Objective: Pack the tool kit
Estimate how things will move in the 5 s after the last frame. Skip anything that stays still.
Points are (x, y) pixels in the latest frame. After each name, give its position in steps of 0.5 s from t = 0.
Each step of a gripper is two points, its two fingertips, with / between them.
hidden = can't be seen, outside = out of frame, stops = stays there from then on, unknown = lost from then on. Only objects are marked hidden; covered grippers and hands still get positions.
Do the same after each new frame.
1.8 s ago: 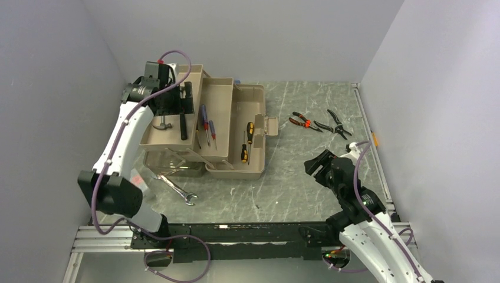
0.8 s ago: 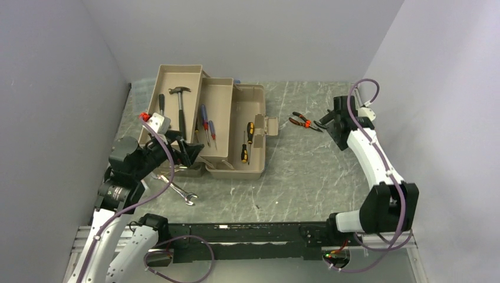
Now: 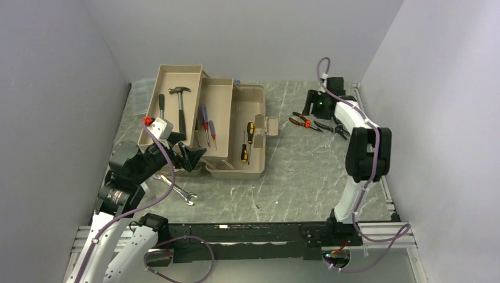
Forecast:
orange and black pliers: (304, 122) (304, 125) (304, 128) (301, 132) (279, 128) (252, 134) (240, 145) (237, 150) stops
robot's right gripper: (303, 114)/(316, 117) (292, 120)/(301, 117) (292, 125)/(296, 123) (293, 125)/(294, 125) (276, 110)/(277, 110) (242, 117)/(243, 117) (231, 124)/(240, 126) (241, 112)/(259, 113) (256, 119)/(276, 121) (264, 147)/(278, 150) (261, 149)/(265, 149)

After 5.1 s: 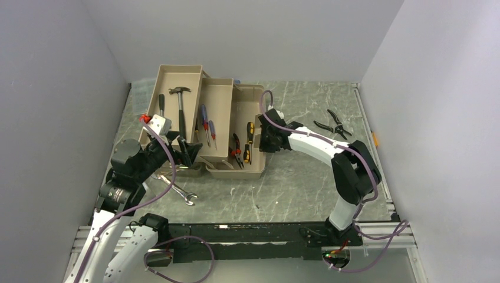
tan toolbox with translucent lid: (208, 125) (222, 125) (233, 125) stops
orange and black pliers: (237, 150) (252, 150) (264, 150) (269, 151) (269, 151) (269, 151) (269, 151) (269, 151) (269, 154) stops
large claw hammer: (181, 110) (196, 112) (209, 113) (215, 112) (215, 112) (215, 112) (215, 112) (215, 111) (214, 116) (223, 112) (218, 113)
small claw hammer: (163, 114) (178, 116) (190, 116) (196, 115) (196, 115) (196, 115) (196, 115) (197, 114) (195, 120) (203, 115) (199, 116)
robot's left gripper: (179, 132)/(201, 142) (173, 131)/(196, 140) (155, 121)/(181, 121) (147, 107)/(163, 97) (173, 129)/(181, 114) (176, 134)/(184, 124) (184, 131)/(188, 127) (187, 127)/(187, 127) (182, 132)/(182, 132) (180, 122)/(180, 122) (191, 99)/(191, 99)
robot's right gripper: (261, 150)/(263, 150) (273, 147)/(274, 147) (294, 148)/(294, 148) (295, 149)/(296, 149) (295, 149)/(296, 149) (295, 149)/(296, 149) (295, 149)/(295, 149) (295, 149)/(296, 149) (294, 150)/(294, 150) stops

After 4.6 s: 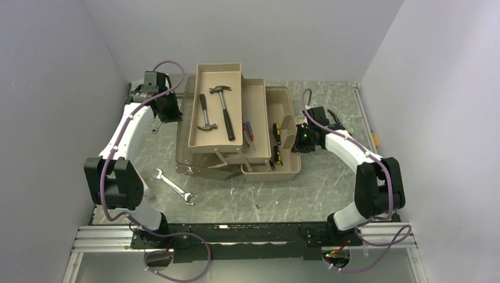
tan toolbox with translucent lid: (237, 126) (235, 127) (234, 127) (234, 127) (234, 127) (234, 127) (233, 129) (233, 128) (237, 125) (246, 122) (254, 121)
large claw hammer: (225, 110) (215, 114) (207, 117) (207, 117) (207, 117) (207, 117) (208, 119) (222, 116) (237, 116) (253, 118) (262, 120)
small claw hammer: (205, 113) (197, 118) (190, 121) (190, 121) (190, 121) (190, 121) (191, 123) (204, 122) (219, 121) (235, 123) (246, 125)
robot's left gripper: (180, 119)/(180, 119) (198, 95)/(198, 95) (167, 95)/(180, 92) (158, 129)/(172, 118) (170, 133)/(181, 126) (181, 131)/(181, 131) (177, 131)/(177, 131) (175, 125)/(175, 125) (187, 107)/(187, 107) (223, 94)/(223, 94) (263, 92)/(263, 92)

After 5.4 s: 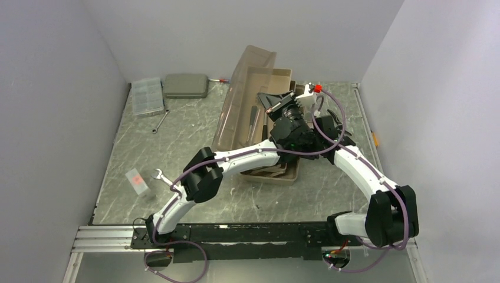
tan toolbox with translucent lid: (259, 120) (252, 121) (259, 125) (266, 128) (266, 128) (254, 125) (248, 124) stops
large claw hammer: (266, 120) (257, 122) (262, 125) (266, 127) (266, 127) (254, 124) (247, 123) stops
small claw hammer: (252, 126) (244, 124) (251, 127) (256, 129) (256, 129) (244, 125) (237, 123) stops
robot's left gripper: (260, 94)/(260, 94) (262, 92)/(267, 96) (260, 91)/(270, 96) (237, 77)/(252, 80) (161, 49)/(191, 48) (205, 118)/(223, 119) (199, 114)/(218, 114) (201, 115)/(219, 115) (210, 108)/(228, 106) (217, 106)/(233, 103) (221, 110)/(236, 106)
robot's right gripper: (293, 153)/(297, 154) (288, 145)/(292, 147) (289, 148)/(292, 150) (289, 148)/(292, 149) (288, 148)/(292, 149) (279, 147)/(281, 148) (269, 137)/(277, 140) (285, 122)/(293, 125) (300, 135)/(305, 138) (283, 143)/(284, 143) (276, 130)/(277, 131)

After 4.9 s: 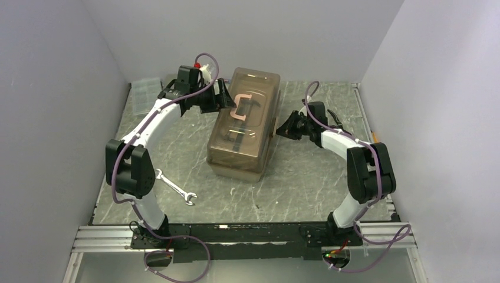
robot's right gripper: (275, 131)/(276, 132) (274, 132)/(281, 137) (271, 134)/(278, 144) (271, 127)/(272, 135) (269, 126)/(269, 133) (272, 122)/(273, 125) (284, 119)/(287, 124) (282, 129)/(285, 139) (269, 127)/(271, 132) (269, 122)/(272, 126) (271, 124)/(271, 125)

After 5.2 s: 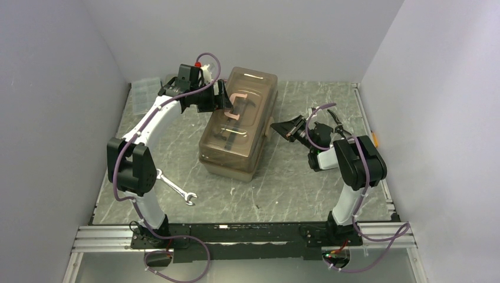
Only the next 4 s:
robot's left gripper: (217, 110)/(233, 107) (217, 110)/(233, 107) (218, 110)/(233, 107) (218, 110)/(233, 107) (214, 114)/(231, 110) (180, 134)/(201, 130) (161, 163)/(182, 156) (145, 150)/(168, 145) (148, 142)/(171, 140)
robot's right gripper: (271, 125)/(271, 125) (273, 125)/(273, 125) (273, 123)/(273, 123) (272, 121)/(272, 122) (273, 128)/(273, 128) (292, 123)/(309, 128) (312, 139)/(334, 144) (323, 141)/(344, 146) (321, 140)/(342, 143)

